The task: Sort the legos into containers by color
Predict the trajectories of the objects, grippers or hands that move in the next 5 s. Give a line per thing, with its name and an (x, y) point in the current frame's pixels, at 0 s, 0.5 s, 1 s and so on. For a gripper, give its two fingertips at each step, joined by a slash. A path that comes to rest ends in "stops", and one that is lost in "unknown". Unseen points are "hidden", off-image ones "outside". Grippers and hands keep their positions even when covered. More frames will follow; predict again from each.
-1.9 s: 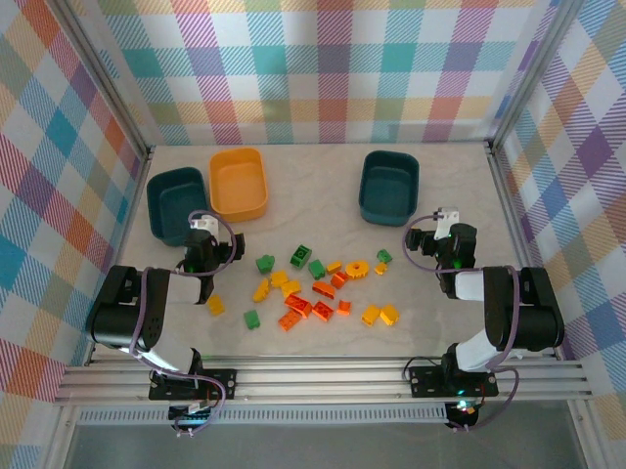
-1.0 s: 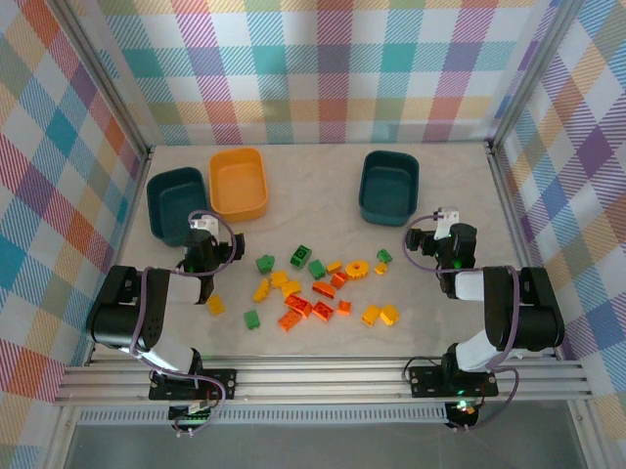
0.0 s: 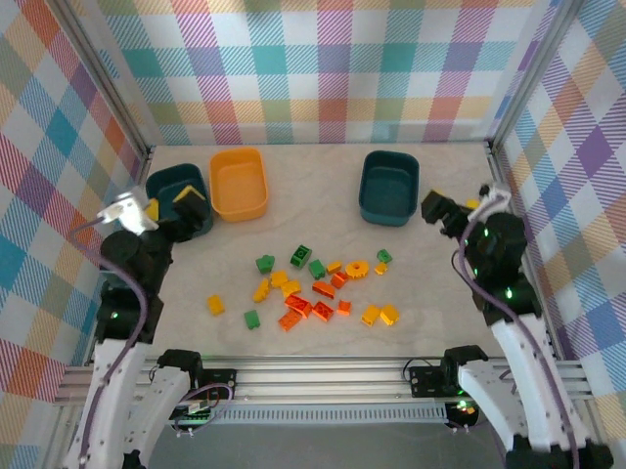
small green brick: (384, 256) (384, 256) (384, 256) (386, 257) hidden hidden hidden (373, 195) stops
long green brick: (300, 256) (300, 256) (300, 256) (300, 256) (300, 256) (300, 256) (300, 256) (300, 256) (299, 255) (299, 254) (323, 230)
robot's left gripper: (157, 201)/(191, 188) (171, 260)/(195, 234) (243, 275)/(266, 258) (260, 269)/(284, 255) (258, 268)/(283, 253) (257, 260)/(282, 247) (269, 258)/(295, 254) (284, 249)/(309, 251) (287, 254)/(309, 258) (293, 253)/(304, 255) (313, 225)/(322, 227)
robot's right gripper: (432, 190)/(465, 200) (408, 248)/(428, 256) (375, 250)/(396, 252) (378, 257)/(392, 257) (381, 251)/(389, 251) (382, 193)/(390, 194) (378, 182)/(393, 185) (380, 212)/(398, 215) (384, 226)/(401, 229) (383, 227)/(400, 230) (391, 221)/(408, 225)

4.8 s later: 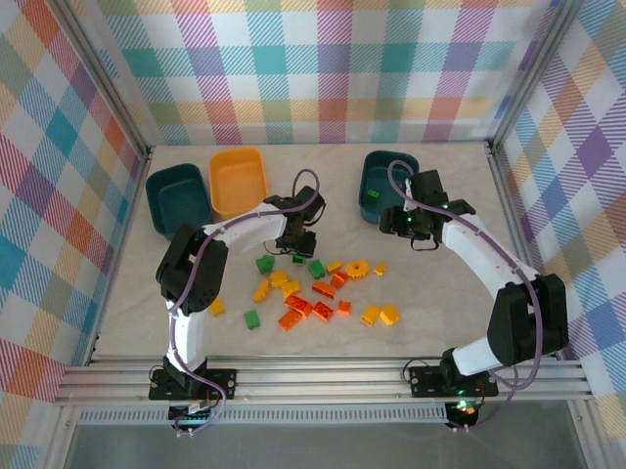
dark teal bin: (179, 202) (179, 202) (179, 202) (179, 202) (179, 202) (179, 202) (179, 202) (188, 201) (212, 202) (237, 203) (243, 204)
yellow-orange bin: (239, 184) (239, 184) (239, 184) (239, 184) (239, 184) (239, 184) (239, 184) (245, 184) (269, 191) (293, 198) (300, 200)
dark teal bin: (389, 188) (389, 188) (389, 188) (389, 188) (389, 188) (389, 188) (389, 188) (387, 189) (378, 197) (368, 205) (362, 207)
small green brick: (373, 195) (373, 195) hidden hidden (373, 191) (373, 191) (373, 191) (371, 192) (361, 201) (351, 209) (344, 212)
long green brick: (299, 253) (359, 194) (378, 197) (387, 206) (391, 210) (391, 210) (391, 210) (390, 212) (381, 220) (372, 228) (366, 231)
robot's left gripper: (296, 251)/(306, 253) (354, 191)/(363, 191) (374, 194)/(383, 193) (357, 181)/(380, 179) (186, 168)/(209, 152) (201, 196)/(223, 185) (204, 205)/(221, 197) (215, 200)/(218, 199) (254, 205)/(258, 204) (268, 210)/(271, 210) (271, 211)/(275, 210)
robot's right gripper: (384, 224)/(402, 227) (412, 212)/(428, 220) (418, 210)/(434, 219) (416, 211)/(433, 220) (406, 214)/(425, 223) (403, 211)/(423, 220) (404, 201)/(423, 208) (409, 202)/(420, 205) (411, 205)/(413, 205) (396, 221)/(397, 221) (388, 222)/(389, 223)

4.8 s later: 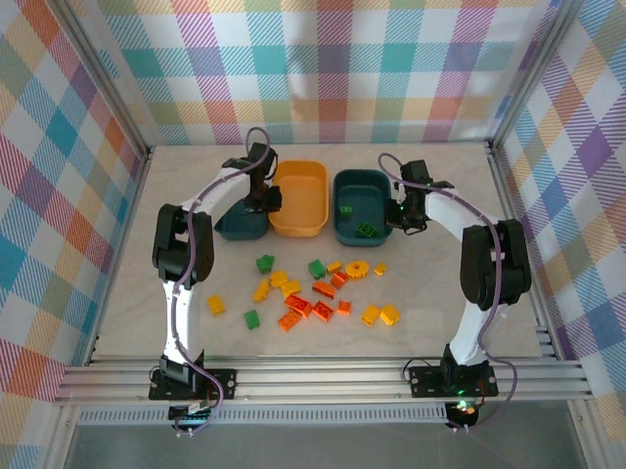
yellow brick: (371, 315) (371, 315) (371, 315) (371, 315) (371, 315) (366, 305) (364, 300) stops
robot's left gripper: (271, 210)/(274, 210) (270, 216)/(283, 214) (264, 210)/(290, 204) (249, 235)/(276, 223) (248, 254)/(275, 240) (248, 245)/(275, 232) (249, 245)/(276, 232) (252, 246)/(278, 233) (245, 248)/(272, 233) (219, 273)/(245, 251) (217, 289)/(242, 267)
robot's right gripper: (389, 223)/(390, 223) (380, 221)/(391, 224) (384, 236)/(402, 238) (377, 305)/(400, 306) (387, 322)/(410, 324) (380, 304)/(399, 305) (377, 308)/(399, 309) (373, 318)/(394, 319) (384, 305)/(393, 305) (308, 219)/(317, 217) (285, 209)/(301, 205)

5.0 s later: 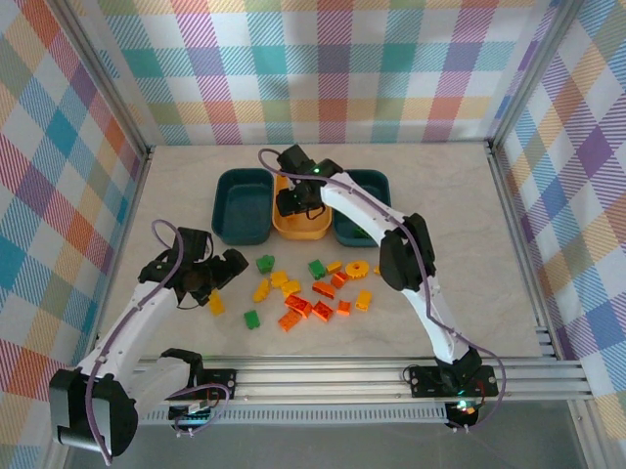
yellow brick: (364, 300) (364, 300) (364, 300) (364, 300) (364, 300) (364, 300) (364, 299) (365, 294) hidden (305, 225) (305, 225)
yellow brick: (215, 305) (215, 305) hidden hidden hidden (312, 196) (312, 196) (312, 196) hidden hidden hidden
robot's left gripper: (217, 289)/(242, 267) (204, 303)/(228, 282) (211, 318)/(226, 305) (219, 271)/(227, 264) (283, 200)/(291, 195) (293, 189)/(310, 180) (238, 252)/(262, 238) (211, 289)/(238, 272) (224, 293)/(248, 282) (233, 296)/(256, 288) (247, 296)/(266, 293)
robot's right gripper: (285, 209)/(301, 205) (338, 257)/(358, 253) (353, 275)/(374, 274) (361, 266)/(382, 265) (378, 269)/(400, 270) (380, 277)/(402, 280) (356, 294)/(379, 297) (358, 292)/(368, 293) (314, 219)/(324, 218) (293, 206)/(310, 201) (328, 229)/(348, 224)

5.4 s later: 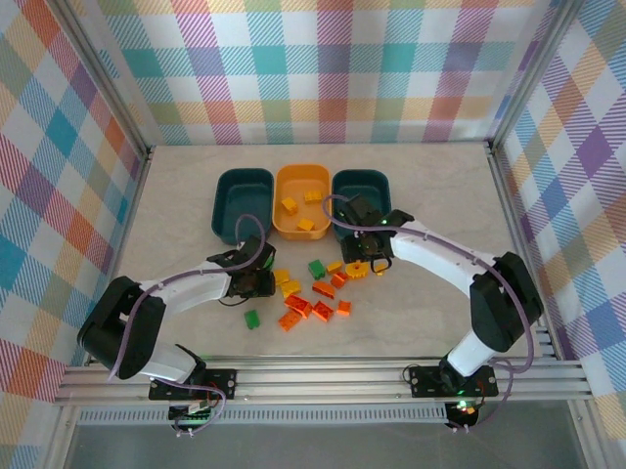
small yellow brick: (380, 269) (380, 269) (380, 269) (380, 269) (380, 269) (379, 270) (379, 269) (363, 256) (315, 220) stops
robot's left gripper: (256, 287)/(269, 286) (256, 285)/(263, 285) (277, 221)/(284, 220) (318, 200)/(327, 199) (285, 197)/(311, 194) (234, 261)/(263, 254) (228, 260)/(258, 252) (225, 271)/(255, 261) (233, 287)/(261, 276) (262, 280)/(289, 272) (274, 272)/(290, 270)
robot's right gripper: (351, 252)/(371, 248) (377, 262)/(397, 263) (377, 255)/(397, 260) (379, 250)/(399, 256) (375, 255)/(395, 262) (377, 263)/(386, 267) (379, 262)/(384, 264) (365, 240)/(369, 241) (307, 204)/(319, 205) (317, 210)/(335, 210) (344, 244)/(362, 244)

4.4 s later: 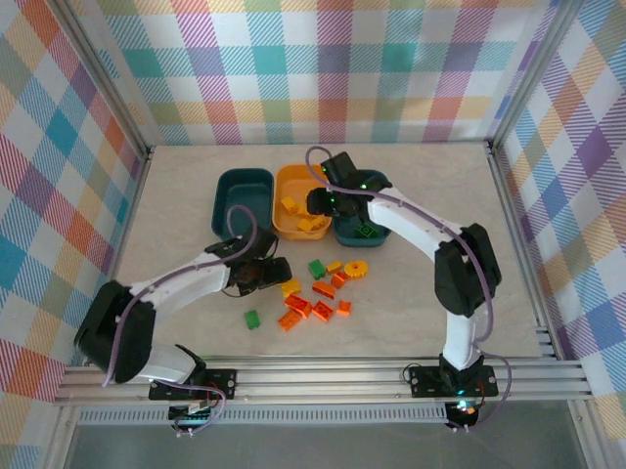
yellow brick: hidden (281, 277) (284, 279) (293, 243) (303, 206) (311, 199) stops
round yellow flower brick: (356, 269) (356, 269) (356, 269) (356, 269) (356, 269) (355, 268) (354, 267) (351, 259) (346, 250) stops
robot's left gripper: (257, 284)/(284, 275) (273, 272)/(293, 269) (277, 274)/(291, 272) (289, 224)/(302, 222) (290, 193)/(311, 190) (264, 218)/(293, 212) (244, 260)/(273, 250) (244, 262)/(273, 253) (244, 262)/(273, 253) (244, 262)/(273, 253) (239, 262)/(268, 252)
robot's right gripper: (313, 205)/(330, 205) (342, 243)/(360, 243) (348, 245)/(366, 245) (353, 253)/(371, 254) (353, 256)/(378, 260) (345, 267)/(371, 268) (344, 268)/(365, 267) (348, 264)/(363, 263) (353, 263)/(356, 263) (337, 254)/(361, 258) (337, 247)/(361, 253)

